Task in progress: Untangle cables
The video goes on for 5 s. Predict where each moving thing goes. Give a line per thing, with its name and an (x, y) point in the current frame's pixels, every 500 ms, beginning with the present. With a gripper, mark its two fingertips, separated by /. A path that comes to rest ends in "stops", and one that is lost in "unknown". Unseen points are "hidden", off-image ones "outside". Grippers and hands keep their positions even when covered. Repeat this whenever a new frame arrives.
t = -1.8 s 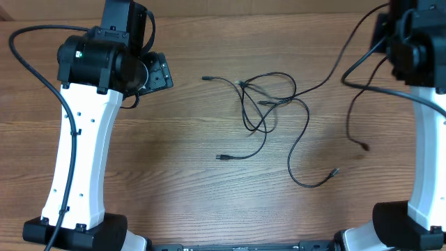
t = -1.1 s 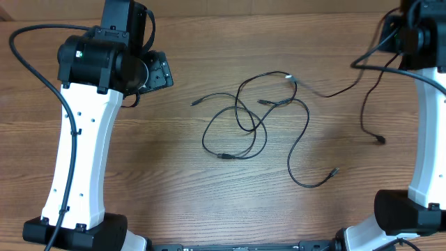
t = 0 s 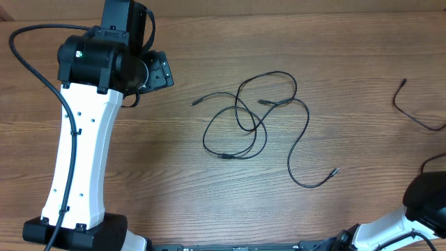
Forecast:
long black cable with silver plugs: (280, 121) (280, 121) (280, 121) (280, 121) (281, 122) (274, 116) (239, 62) (248, 35) (239, 74) (230, 113) (224, 136)
short black cable with black plugs: (233, 127) (233, 127) (233, 127) (233, 127) (233, 127) (230, 118) (232, 88) (266, 94) (264, 94) stops
robot's left gripper: (133, 86)/(165, 76) (130, 91)/(162, 81) (121, 105)/(155, 95) (113, 106)/(147, 94) (114, 106)/(147, 94) (116, 106)/(149, 94) (116, 105)/(149, 93) (116, 104)/(149, 92) (116, 104)/(149, 91) (114, 104)/(146, 92) (105, 106)/(138, 93)
robot's right gripper: outside (342, 68)/(370, 82) (247, 107)/(270, 104) (233, 120)/(239, 117) (237, 125)/(239, 124) (228, 87)/(228, 87) outside outside outside (317, 21)/(336, 25) (264, 72)/(280, 80)

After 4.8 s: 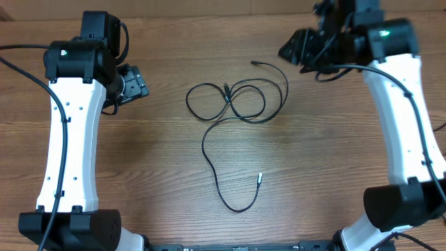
long black cable with silver plugs: (224, 136) (224, 136) (224, 136) (224, 136) (224, 136) (225, 139) (287, 101) (355, 89) (399, 92) (404, 110) (403, 106)
robot's right gripper: (279, 58)/(296, 64) (243, 84)/(259, 90) (225, 90)/(242, 97) (223, 90)/(230, 93) (223, 99)/(226, 101) (231, 105)/(231, 105) (334, 28)/(334, 28) outside outside outside (445, 39)/outside

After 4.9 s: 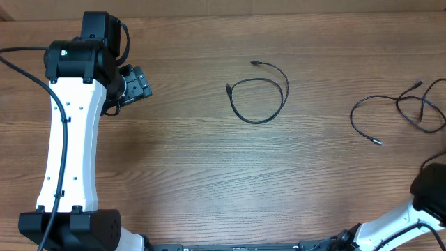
short black cable with black plugs: (261, 94) (261, 94) (261, 94) (261, 94) (260, 95) (255, 98) (254, 97) (253, 71) (277, 67) (273, 104) (271, 114)
robot's right gripper: outside (344, 48)/(370, 63) (279, 86)/(300, 88) (268, 93)/(287, 93) (263, 101)/(278, 101) (255, 116)/(262, 117) (255, 116)/(255, 116) (246, 48)/(246, 48) (302, 37)/(302, 37) (286, 53)/(286, 53) (305, 67)/(322, 72)

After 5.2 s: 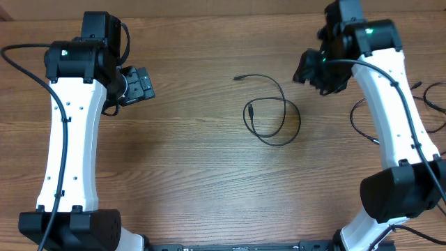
short black cable with black plugs: (271, 114) (271, 114) (271, 112) (269, 108) (267, 105) (263, 103) (257, 96) (255, 96) stops
robot's right gripper: (294, 82)/(313, 87) (269, 121)/(285, 128) (262, 127)/(275, 136) (257, 120)/(264, 126) (267, 123)/(267, 123) (257, 120)/(257, 120) (250, 79)/(250, 79) (249, 83)/(256, 82) (242, 122)/(255, 119) (248, 118)/(261, 124) (246, 114)/(256, 121)

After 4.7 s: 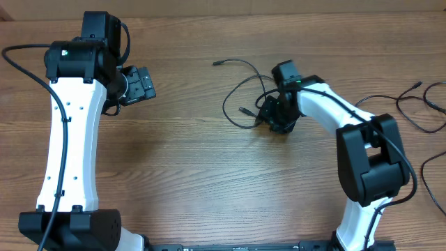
short black cable with black plugs: (254, 96) (252, 97) (251, 97) (251, 97) (256, 89) (297, 81) (349, 96) (379, 110) (398, 114) (414, 120) (411, 98)
robot's right gripper: (258, 120)/(270, 127) (240, 117)/(249, 123) (241, 110)/(246, 115) (240, 116)/(240, 116) (249, 90)/(249, 90) (322, 48)/(322, 48) outside outside outside outside outside

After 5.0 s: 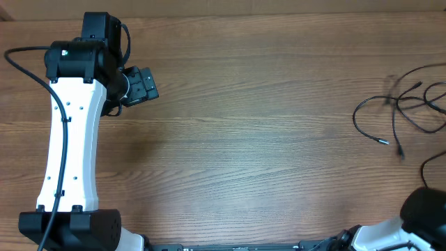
short black cable with black plugs: (411, 98) (394, 127) (389, 135) stops
robot's left gripper: (115, 108)/(152, 95) (115, 108)/(152, 95) (119, 100)/(156, 89) (121, 114)/(160, 110) (120, 139)/(159, 134) (108, 150)/(150, 145) (102, 157)/(145, 153) stops
robot's right gripper: outside outside (380, 69)/(399, 83) (281, 90)/(313, 87) (295, 100)/(331, 102) (312, 100)/(352, 100) (325, 127)/(367, 127) (322, 126)/(363, 126) (337, 116)/(380, 117) (329, 130)/(371, 123) (324, 137)/(364, 129)

